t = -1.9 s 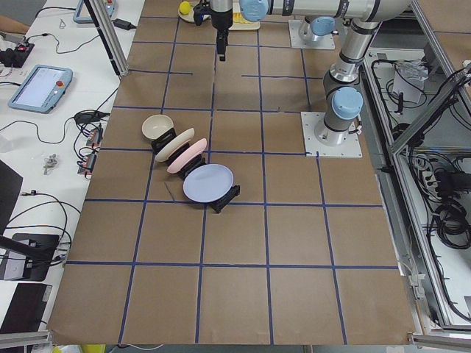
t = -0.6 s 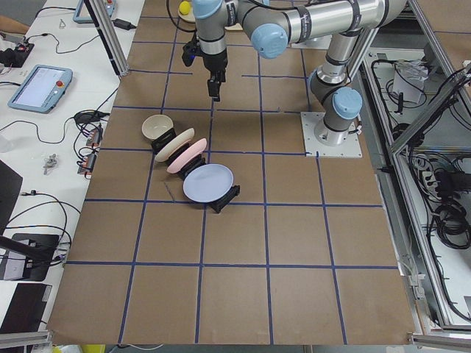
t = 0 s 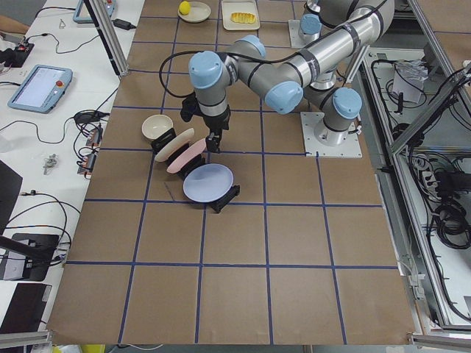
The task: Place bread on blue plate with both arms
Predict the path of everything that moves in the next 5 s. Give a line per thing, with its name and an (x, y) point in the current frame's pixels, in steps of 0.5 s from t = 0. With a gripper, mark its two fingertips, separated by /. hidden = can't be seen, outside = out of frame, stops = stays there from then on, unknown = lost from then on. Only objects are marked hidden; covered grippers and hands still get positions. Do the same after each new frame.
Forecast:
blue plate: (208, 183) (208, 183) (208, 183) (208, 183) (209, 180) (209, 176) (212, 159) (218, 127) (223, 95) (226, 74) (225, 66)
left gripper: (216, 152)/(210, 149) (203, 190)/(198, 187) (197, 203)/(191, 200) (191, 213)/(185, 210) (189, 211)/(184, 208) (189, 203)/(186, 201) (192, 182)/(190, 180) (197, 145)/(195, 144) (202, 109)/(201, 108) (206, 84)/(205, 83) (208, 75)/(208, 74)
right gripper: outside (244, 5)/(244, 1) (244, 11)/(244, 7) (243, 18)/(243, 13) (243, 20)/(243, 16) (242, 20)/(242, 17) (242, 21)/(242, 17) outside outside outside outside

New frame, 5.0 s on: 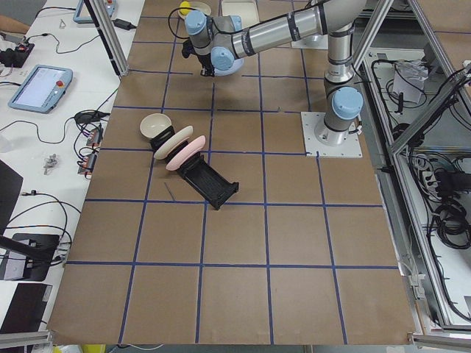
blue plate: (225, 65) (220, 68) (216, 71) stops
yellow bread: hidden hidden hidden hidden (216, 43) (215, 48) (212, 57) (212, 63) stops
left gripper: (208, 75)/(208, 74) (204, 77)/(203, 75) (200, 79)/(199, 76) (208, 72)/(207, 67) (215, 64)/(215, 59) (219, 61)/(218, 55) stops
right gripper: outside outside outside outside (216, 46)/(216, 43) (215, 51)/(215, 47) (213, 59)/(213, 56) (213, 64)/(213, 60) (213, 67)/(213, 62) (210, 52)/(210, 47) (206, 36)/(207, 32)

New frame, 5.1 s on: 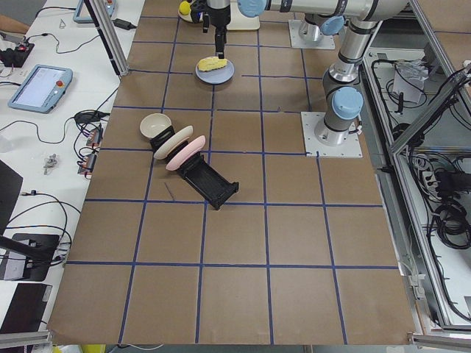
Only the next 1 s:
right gripper: (205, 32)/(206, 28) (210, 30)/(210, 26) (215, 28)/(215, 24)

